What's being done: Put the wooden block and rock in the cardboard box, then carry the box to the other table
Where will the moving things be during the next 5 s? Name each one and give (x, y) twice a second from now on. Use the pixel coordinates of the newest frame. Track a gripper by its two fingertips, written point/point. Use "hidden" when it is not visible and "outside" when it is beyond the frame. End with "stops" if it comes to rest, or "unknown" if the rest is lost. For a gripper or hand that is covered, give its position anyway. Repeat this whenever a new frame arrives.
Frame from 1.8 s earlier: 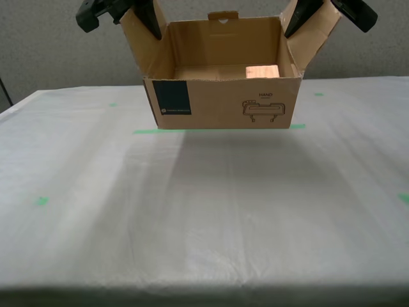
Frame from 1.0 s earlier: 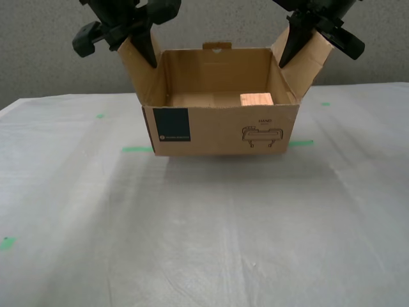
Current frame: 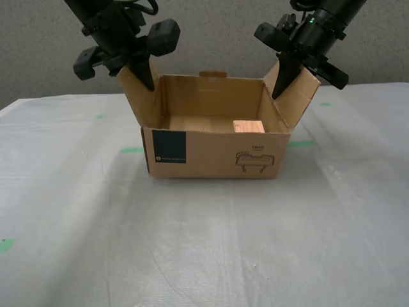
left gripper: (150, 91)/(153, 90) (153, 105)/(155, 104) (153, 105)/(156, 105) (136, 108)/(164, 103) (132, 110)/(171, 102) (131, 107)/(169, 102) (130, 108)/(168, 102) (130, 108)/(167, 103) (129, 106)/(166, 103) (124, 91)/(162, 87) (105, 53)/(146, 44)
right gripper: (273, 98)/(276, 100) (274, 101)/(277, 102) (274, 101)/(277, 102) (276, 101)/(279, 102) (277, 100)/(280, 102) (276, 98)/(280, 100) (267, 94)/(293, 101) (262, 93)/(302, 103) (263, 93)/(302, 103) (264, 71)/(300, 84) (265, 47)/(298, 63)

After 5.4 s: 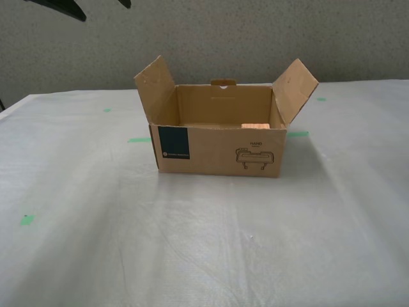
left gripper: (85, 20)/(129, 8) outside outside (41, 30)/(89, 16) (47, 47)/(93, 36) stops

